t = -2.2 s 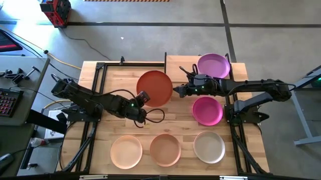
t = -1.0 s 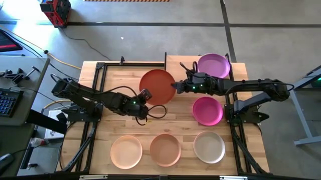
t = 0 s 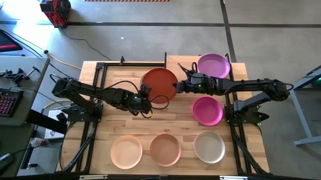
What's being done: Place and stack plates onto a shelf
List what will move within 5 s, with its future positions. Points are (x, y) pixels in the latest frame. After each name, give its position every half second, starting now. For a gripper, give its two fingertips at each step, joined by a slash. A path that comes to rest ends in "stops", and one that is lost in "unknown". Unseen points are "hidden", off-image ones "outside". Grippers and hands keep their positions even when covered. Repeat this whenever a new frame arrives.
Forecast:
red plate: (160, 86) (161, 84) (175, 74) (197, 65) (209, 66) (219, 62) (217, 62) (215, 63) (214, 64) stops
robot's left gripper: (149, 94)/(148, 97) (149, 93)/(148, 98) (148, 83)/(149, 88) (145, 71)/(146, 76) (139, 61)/(141, 66) (140, 61)/(142, 66) (140, 63)/(142, 67) stops
robot's right gripper: (173, 85)/(173, 85) (175, 83)/(175, 83) (189, 73)/(189, 73) (211, 67)/(211, 67) (221, 73)/(221, 73) (229, 71)/(229, 71) (225, 72)/(225, 72) (224, 73)/(224, 73) (223, 72)/(224, 73) (220, 74)/(222, 76) (219, 76)/(221, 79)

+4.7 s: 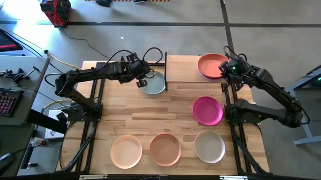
robot's left gripper: (142, 64)/(144, 69) (142, 65)/(144, 69) (144, 68)/(146, 73) (145, 84)/(146, 89) (144, 101)/(144, 105) (143, 106)/(144, 111) stops
robot's right gripper: (220, 74)/(222, 77) (220, 76)/(222, 79) (215, 74)/(216, 75) (201, 88)/(202, 89) (188, 110)/(190, 109) (194, 122)/(196, 121) (199, 120)/(201, 118) (197, 121)/(199, 119) (196, 122)/(198, 120) (197, 123)/(199, 121) (200, 124)/(200, 124)

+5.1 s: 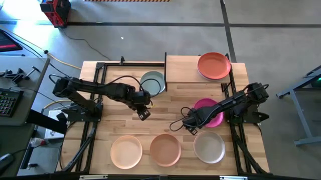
bright pink plate: (208, 113) (202, 113) (196, 112) (198, 93) (198, 73) (202, 61) (206, 55) (211, 59) (214, 62) stops
robot's right gripper: (199, 124)/(199, 124) (194, 127)/(194, 127) (192, 124)/(192, 124) (195, 108)/(195, 108) (194, 87)/(194, 87) (199, 71)/(199, 71) (200, 69)/(200, 69) (206, 70)/(206, 70) (211, 75)/(211, 75) stops

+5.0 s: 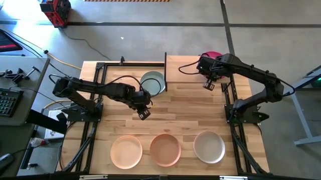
robot's left gripper: (143, 106)/(146, 110) (143, 106)/(146, 110) (143, 101)/(146, 105) (146, 93)/(147, 98) (144, 93)/(144, 97) (144, 88)/(143, 92) (144, 88)/(142, 92) (144, 88)/(142, 91) (145, 87)/(143, 91) (144, 87)/(142, 90) (141, 83)/(140, 87)
robot's right gripper: (210, 76)/(210, 76) (211, 77)/(212, 74) (206, 79)/(208, 76) (205, 84)/(207, 82) stops

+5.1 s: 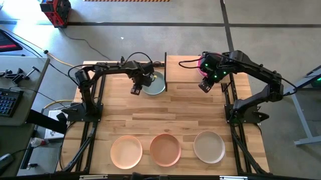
grey-green plate: (153, 83) (153, 83) (153, 83) (153, 83) (150, 72) (147, 60) (144, 48) (155, 49) (158, 55) (161, 60) (163, 64)
robot's left gripper: (141, 84)/(140, 88) (144, 86)/(142, 90) (144, 90)/(142, 93) (144, 89)/(143, 91) (141, 90)/(141, 90) (140, 80)/(140, 80) (143, 64)/(143, 64) (148, 63)/(148, 63) (150, 69)/(150, 69) (151, 74)/(151, 74) (152, 75)/(152, 75)
robot's right gripper: (204, 84)/(206, 82) (204, 84)/(206, 82) (204, 84)/(206, 82) (204, 84)/(206, 82) (204, 84)/(206, 82) (202, 83)/(204, 81) (198, 72)/(201, 70) (187, 55)/(190, 53) (181, 53)/(184, 52) (176, 60)/(179, 59) (178, 62)/(178, 62)

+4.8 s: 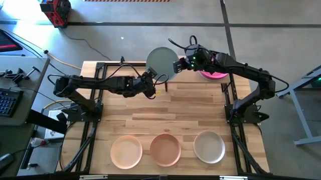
grey-green plate: (162, 64) (164, 65) (165, 64) (174, 58) (181, 58) (181, 63) (181, 66) stops
robot's left gripper: (151, 74)/(151, 74) (152, 75)/(151, 75) (153, 74)/(152, 77) (151, 72)/(151, 76) (150, 71)/(151, 75) (149, 70)/(150, 74) (149, 69)/(150, 73) (149, 69)/(150, 73) (145, 71)/(146, 75) (140, 85)/(141, 89) (140, 89)/(141, 92)
robot's right gripper: (177, 61)/(178, 61) (179, 62)/(179, 62) (180, 61)/(180, 61) (188, 53)/(188, 53) (196, 49)/(196, 49) (193, 56)/(193, 56) (191, 58)/(191, 58) (191, 60)/(192, 60) (189, 62)/(192, 60) (183, 87)/(185, 86) (192, 120)/(195, 118)

